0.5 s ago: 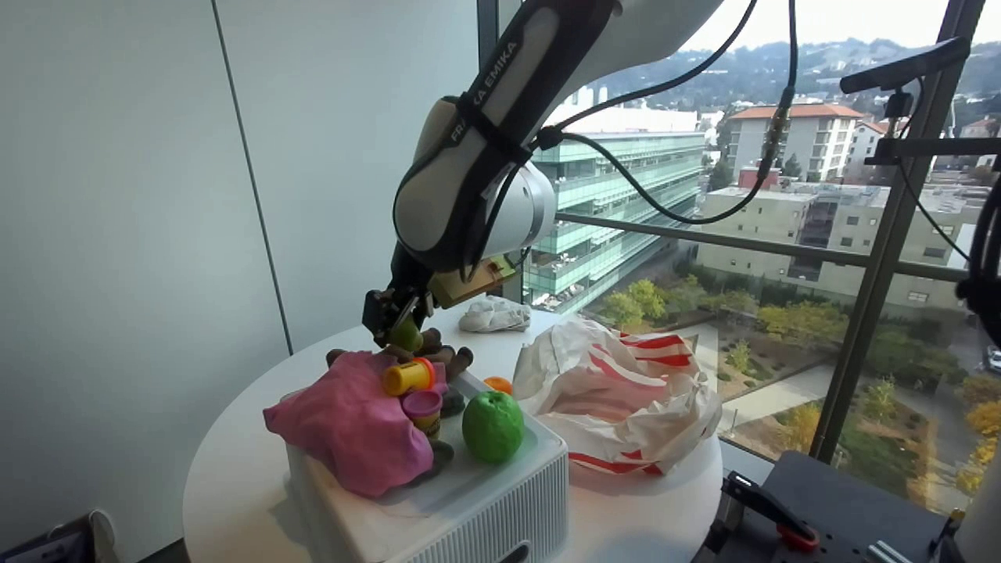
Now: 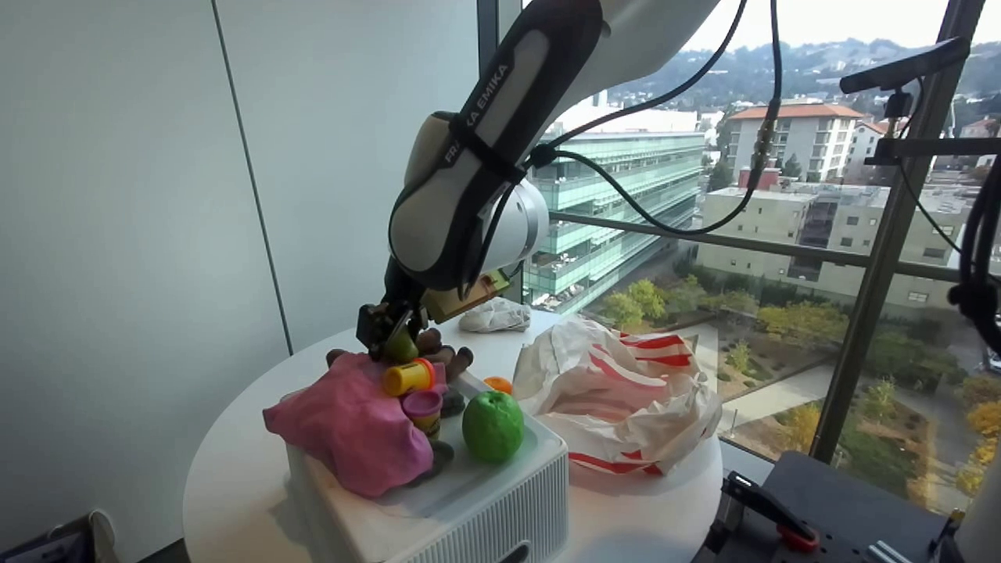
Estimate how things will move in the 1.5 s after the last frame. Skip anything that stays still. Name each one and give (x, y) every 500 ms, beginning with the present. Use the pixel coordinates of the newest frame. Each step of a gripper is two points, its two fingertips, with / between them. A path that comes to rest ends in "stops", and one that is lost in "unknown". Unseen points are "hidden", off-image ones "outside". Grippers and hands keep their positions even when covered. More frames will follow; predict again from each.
gripper: (406, 342)/(375, 357) (404, 343)/(362, 364) (416, 312)/(371, 329) (472, 300)/(427, 316)

